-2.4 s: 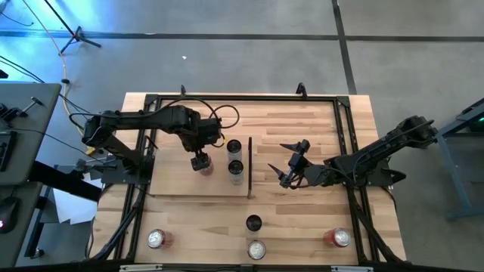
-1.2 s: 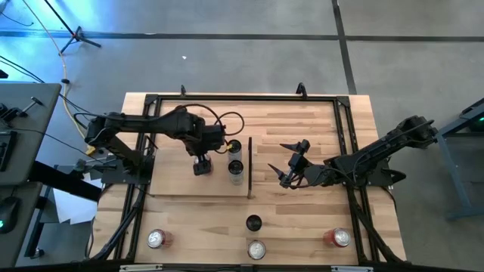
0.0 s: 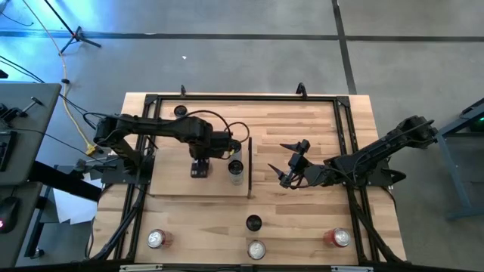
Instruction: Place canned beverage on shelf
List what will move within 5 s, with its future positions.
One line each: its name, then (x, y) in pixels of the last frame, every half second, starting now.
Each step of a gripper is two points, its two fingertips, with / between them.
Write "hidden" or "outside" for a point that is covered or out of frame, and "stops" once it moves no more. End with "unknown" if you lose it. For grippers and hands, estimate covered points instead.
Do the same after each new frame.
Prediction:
red soda can: (203, 162) (205, 161) (208, 160) (211, 158) stops
robot's left gripper: (203, 155)/(202, 166) (207, 155)/(201, 165) (210, 152)/(204, 162) (213, 150)/(206, 160) (216, 148)/(209, 158) (216, 147)/(208, 158) stops

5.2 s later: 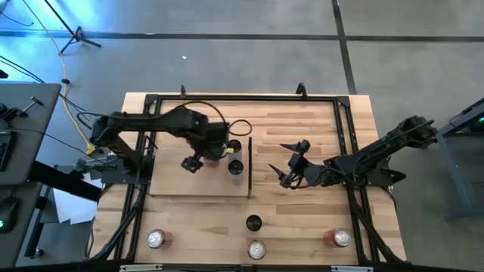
clear bottle with black cap: hidden hidden (184, 119) (184, 119) (183, 119) (180, 119) (176, 121) (173, 132) (170, 145) (167, 152) (166, 151)
robot's left gripper: (213, 148)/(203, 163) (188, 121)/(189, 140) (170, 103)/(182, 115) (174, 104)/(186, 113) (175, 107)/(187, 115) (174, 110)/(183, 116) (171, 112)/(179, 116) (161, 124)/(170, 127) (160, 142)/(169, 145) (158, 145)/(168, 147) (156, 143)/(166, 146)

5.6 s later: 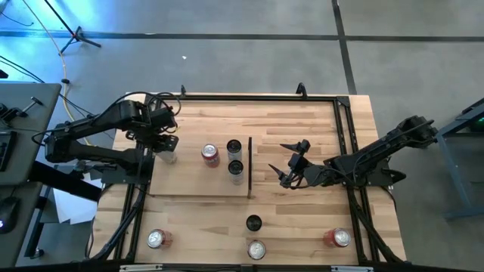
robot's left gripper: (155, 146)/(165, 149) (155, 144)/(166, 147) (155, 145)/(167, 149) (155, 143)/(167, 148) (157, 141)/(170, 145) (157, 147)/(170, 152) (186, 173)/(194, 186) (213, 188)/(215, 206) (230, 193)/(232, 213) (243, 211)/(242, 233) (250, 216)/(252, 242)

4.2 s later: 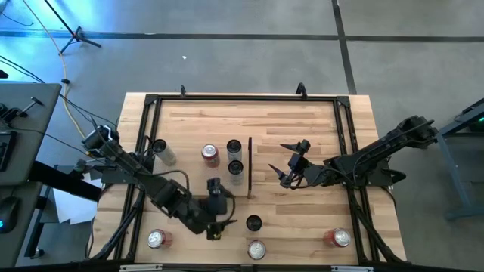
clear bottle with black cap: (254, 225) (254, 225) (254, 225) (254, 225) (254, 225) (254, 224) (251, 224) (246, 223) (245, 223) (234, 222) (217, 209)
robot's left gripper: (236, 199)/(237, 219) (246, 218)/(244, 242) (254, 212)/(258, 237) (251, 205)/(258, 228) (252, 210)/(256, 234) (256, 209)/(259, 231) (254, 214)/(256, 229) (249, 214)/(250, 229) (247, 215)/(249, 230) (238, 215)/(241, 228) (203, 195)/(208, 207)

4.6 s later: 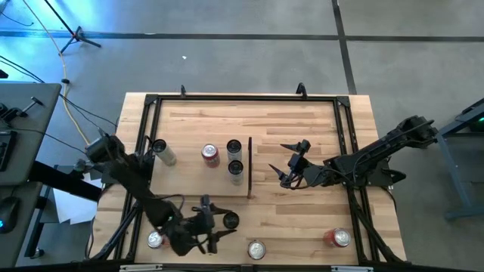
clear bottle with black cap: (231, 222) (214, 206) (196, 189) (188, 181) stops
robot's left gripper: (233, 213)/(236, 227) (198, 191)/(203, 203) (186, 177)/(193, 187) (185, 173)/(191, 182) (181, 169)/(188, 178) (181, 169)/(188, 178) (180, 168)/(189, 180) (175, 172)/(184, 187) (170, 166)/(183, 175) (170, 167)/(186, 170) (170, 176)/(192, 173)

